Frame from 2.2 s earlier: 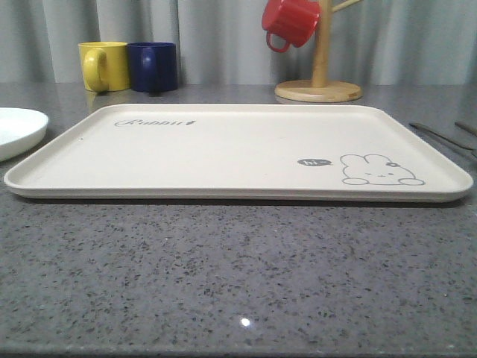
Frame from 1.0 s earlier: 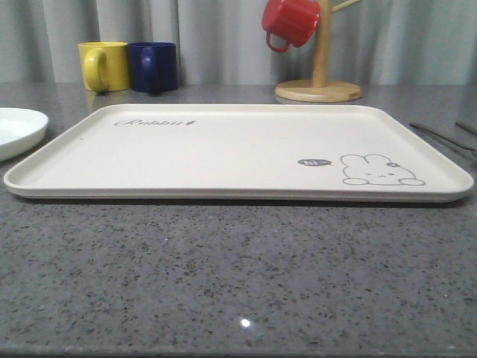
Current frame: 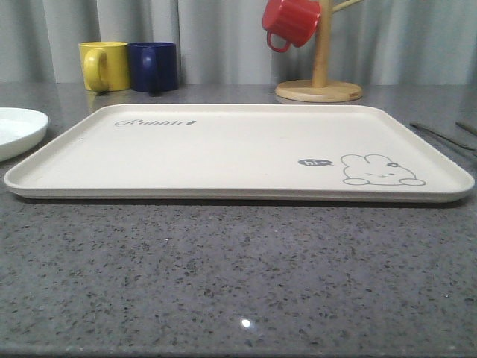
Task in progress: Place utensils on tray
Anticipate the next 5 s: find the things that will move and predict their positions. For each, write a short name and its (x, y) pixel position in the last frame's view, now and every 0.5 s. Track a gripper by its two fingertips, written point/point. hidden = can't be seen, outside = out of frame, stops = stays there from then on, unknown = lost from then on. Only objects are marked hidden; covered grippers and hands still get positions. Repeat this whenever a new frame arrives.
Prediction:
white plate: (19, 132) (19, 132) (19, 132) (19, 132) (19, 132) (21, 131) (23, 115) (35, 55) (95, 37) (135, 77) (175, 116)
robot's left gripper: outside outside outside outside outside outside outside outside outside (98, 45)/(99, 44) (104, 75)/(105, 75)

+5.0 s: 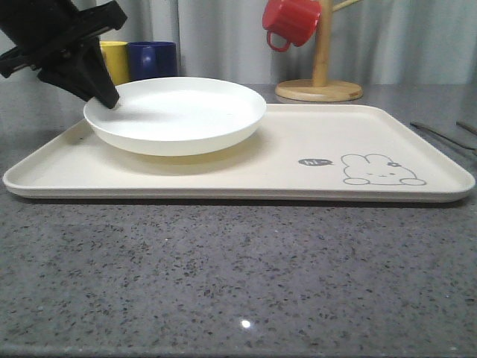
white plate: (175, 116) (172, 120) (172, 126) (173, 132) (174, 138) stops
robot's left gripper: (104, 75)/(105, 75) (101, 77)/(102, 77) (97, 79)/(107, 76) (91, 74)/(112, 67) outside outside stops

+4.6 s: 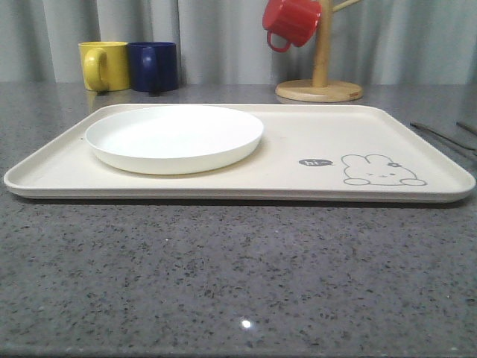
metal fork: (447, 139) (447, 139) (447, 139) (447, 139) (447, 139) (447, 139) (446, 136) (441, 58) (356, 91) (338, 114) (320, 136)
robot's right gripper: outside outside outside (462, 104)/outside (451, 131)/outside (447, 146)/outside (465, 149)/(471, 149) (453, 66)/(460, 68) (342, 85)/(348, 86) (298, 132)/(304, 133) (282, 140)/(311, 145)

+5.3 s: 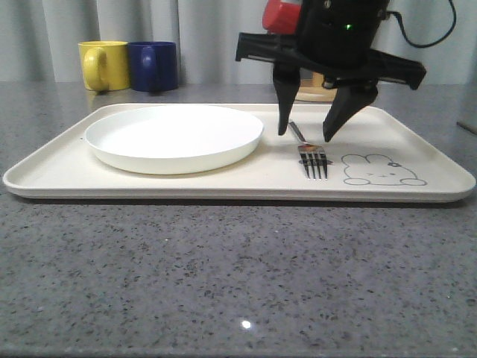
pair of metal chopsticks: (468, 128) (468, 128) (468, 128) (468, 128) (468, 129) (464, 118) (439, 80) (384, 123) (359, 142) (353, 147) (341, 155)
robot's right gripper: (280, 128)/(318, 135) (377, 57)/(417, 58) outside outside outside outside (419, 65)/(429, 66) (352, 107)/(361, 109) (340, 123)/(349, 124) (339, 124)/(348, 126) (324, 139)/(336, 142)

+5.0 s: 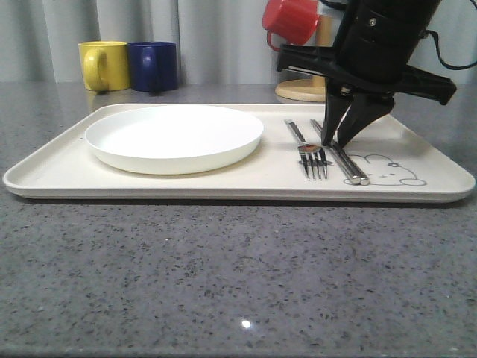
metal spoon: hidden hidden hidden hidden hidden hidden hidden hidden hidden (405, 110) (395, 129)
robot's right gripper: (324, 139)/(336, 142) (322, 123)/(353, 129) (476, 80)/outside outside outside outside outside outside outside (381, 92)/(387, 93) (364, 135)/(370, 136)

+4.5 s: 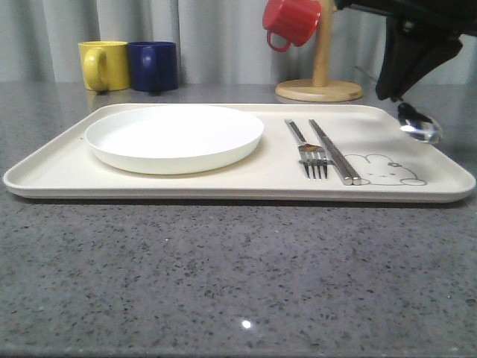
metal spoon: (405, 110) (395, 129) (384, 148) (380, 155) stops
robot's right gripper: (381, 92)/(387, 93) (364, 135)/(370, 136) (351, 126)/(379, 130) (433, 17)/(464, 20) outside outside stops

